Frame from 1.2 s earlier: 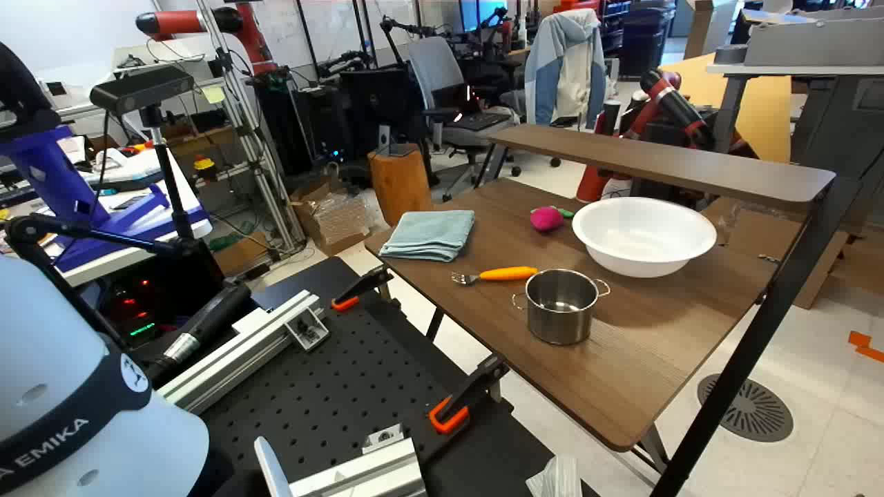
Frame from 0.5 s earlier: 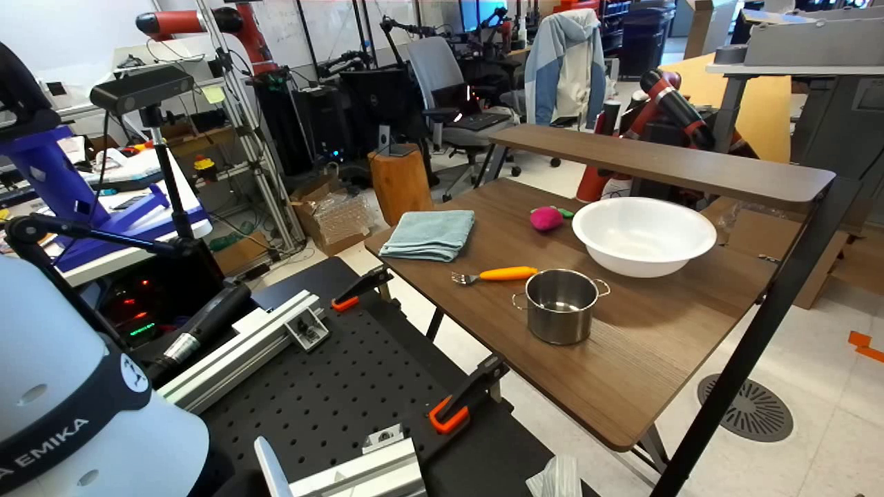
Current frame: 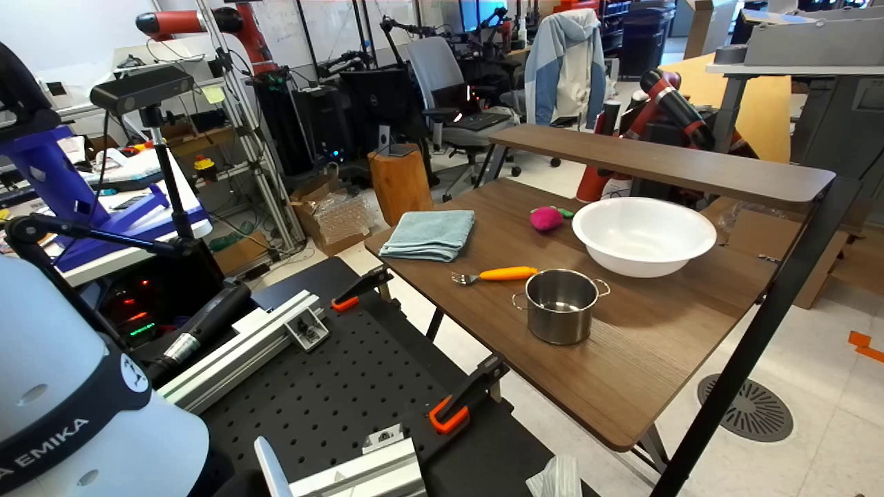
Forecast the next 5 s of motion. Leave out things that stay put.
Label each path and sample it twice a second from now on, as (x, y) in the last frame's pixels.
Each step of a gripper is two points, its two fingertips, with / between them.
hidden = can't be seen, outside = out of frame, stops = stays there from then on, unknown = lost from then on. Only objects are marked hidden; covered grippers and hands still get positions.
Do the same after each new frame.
fork with orange handle: (496, 275) (496, 275) (496, 275) (496, 275) (496, 275) (496, 275) (496, 275) (497, 274) (499, 271) (500, 252) (478, 177)
gripper: outside outside (442, 22)/(393, 16) (468, 128)/(429, 110) (475, 210)/(451, 183) (500, 250)/(485, 221) (505, 273)/(496, 245) (509, 283)/(502, 261) (512, 277)/(509, 270) (516, 258)/(513, 251) (492, 172)/(489, 166)

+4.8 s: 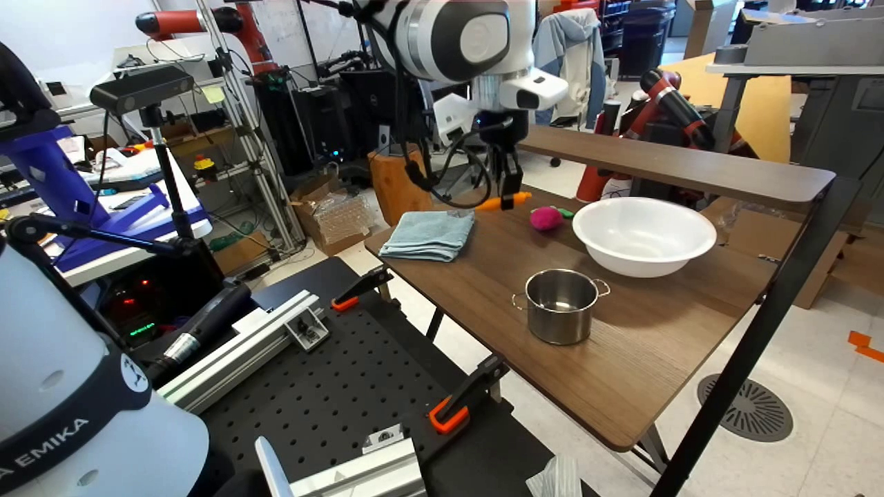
fork with orange handle: (492, 206) (459, 140) (470, 145) (487, 163) (506, 181) (510, 192) (509, 204) (507, 210) stops
gripper: (508, 208)/(505, 202) (473, 141)/(470, 135) (483, 149)/(481, 143) (500, 166)/(500, 160) (516, 188)/(517, 182) (520, 197)/(523, 192) (517, 211)/(520, 206) (515, 213)/(520, 204) (512, 209)/(520, 194) (513, 190)/(519, 175) (511, 140)/(510, 127)

